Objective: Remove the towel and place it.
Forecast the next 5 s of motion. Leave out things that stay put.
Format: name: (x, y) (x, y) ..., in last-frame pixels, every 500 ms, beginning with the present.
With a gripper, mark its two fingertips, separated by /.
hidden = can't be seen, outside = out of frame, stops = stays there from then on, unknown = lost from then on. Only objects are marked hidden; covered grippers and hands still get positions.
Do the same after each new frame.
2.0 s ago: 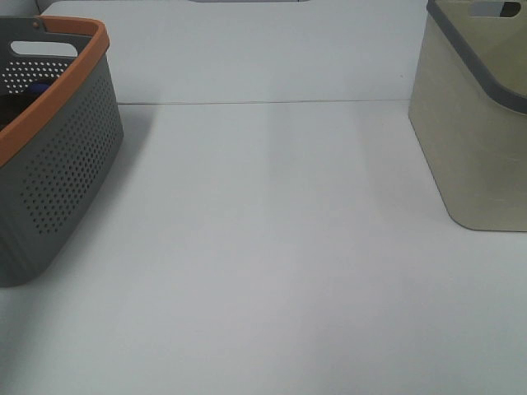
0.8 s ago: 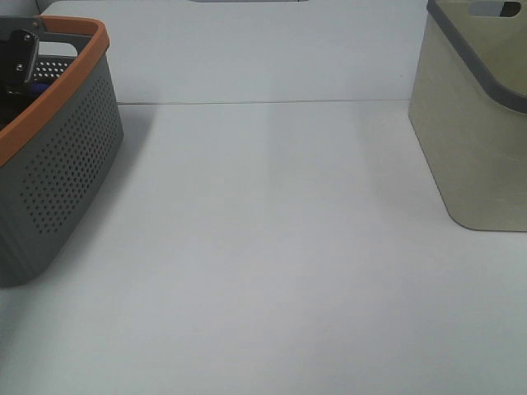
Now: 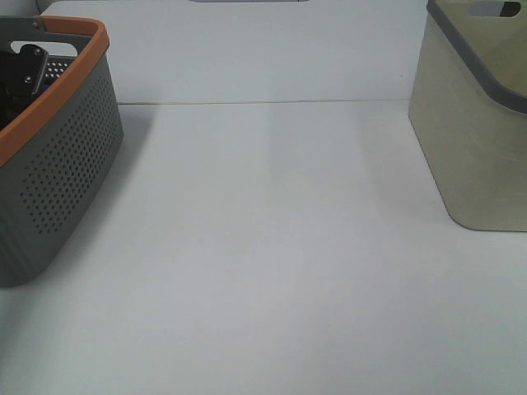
brown towel: (10, 112) (10, 112) (10, 112) (9, 106) (13, 92) (11, 95) (17, 71) (68, 57) (126, 46) (187, 45) (250, 69)
left gripper: (2, 142)/(12, 123) (4, 137)/(10, 130) (2, 120)/(6, 116) outside outside outside outside outside outside outside outside

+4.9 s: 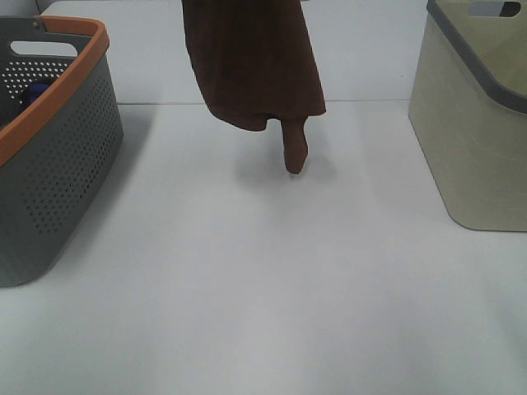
brown towel: (254, 64) (239, 92) (275, 100) (279, 100) (278, 99) (282, 100) (287, 100) (291, 99) (294, 98) (288, 97) (277, 95)
right gripper: outside (498, 153)/(499, 148) (439, 122)/(440, 117) (399, 95)/(401, 90) (305, 120)/(313, 113) (251, 96)/(277, 84) (260, 85)/(288, 76) (269, 75)/(300, 68) (277, 71)/(310, 65) (283, 87)/(313, 77) (275, 114)/(308, 101)

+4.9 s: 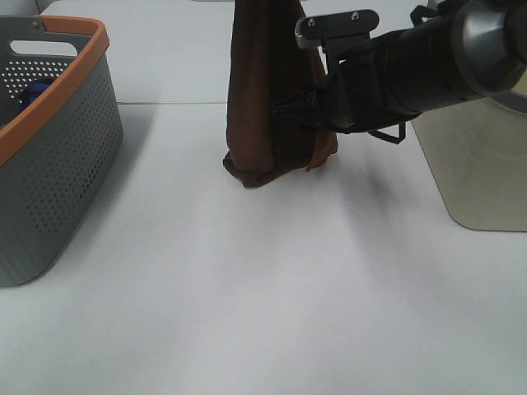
brown towel: (278, 95) (276, 95) (274, 95) (270, 97) (267, 103) (267, 112) (272, 123) (254, 137) (245, 148) (242, 123) (260, 67)
left gripper: outside outside outside outside outside outside outside (167, 18)/(175, 16) (171, 24)/(178, 22) (179, 10)/(187, 8) outside
right gripper: (276, 110)/(309, 99) (272, 131)/(306, 114) (276, 137)/(304, 118) (291, 109)/(302, 98) (309, 65)/(315, 59) (327, 65)/(332, 58) (330, 59)/(334, 52) (328, 84)/(328, 76) (326, 91)/(330, 83) (331, 68)/(335, 62) (334, 1)/(338, 0)

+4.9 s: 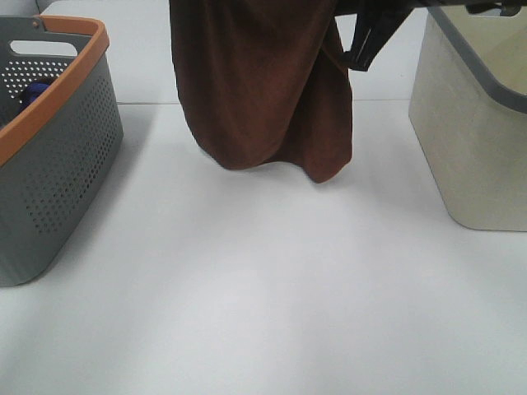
brown towel: (263, 72) (254, 54) (254, 49) (261, 46) (288, 37) (287, 44) (286, 63) (279, 114) (281, 142) (290, 151) (291, 169)
left gripper: outside outside outside outside outside outside (210, 32)/(215, 32) (200, 102)/(205, 102) (186, 146)/(192, 147) (183, 172)/(188, 173) (171, 204)/(177, 205)
right gripper: (334, 1)/(338, 0) outside outside outside outside outside (359, 24)/(361, 20) (355, 99)/(359, 99) (361, 148)/(367, 151) (383, 178)/(390, 181) (392, 212)/(399, 215)

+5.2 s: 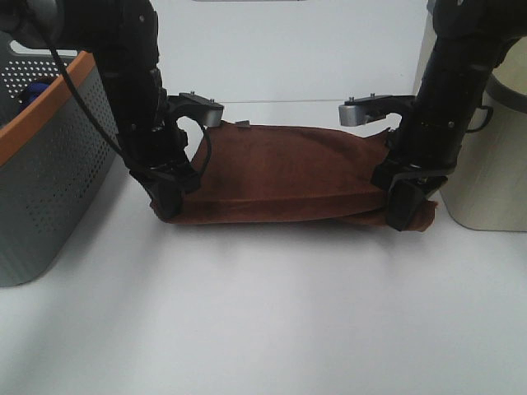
brown towel: (290, 178) (290, 189) (288, 202) stops
left gripper: (163, 217)/(169, 219) (159, 225)/(165, 227) (146, 218)/(168, 231) (133, 199)/(177, 225) (129, 142)/(181, 163) (86, 39)/(145, 55) (0, 0)/(44, 13) outside outside outside outside
right gripper: (392, 226)/(399, 229) (389, 253)/(395, 255) (386, 253)/(409, 253) (386, 232)/(430, 227) (395, 150)/(444, 147) (425, 52)/(484, 53) outside outside outside outside outside

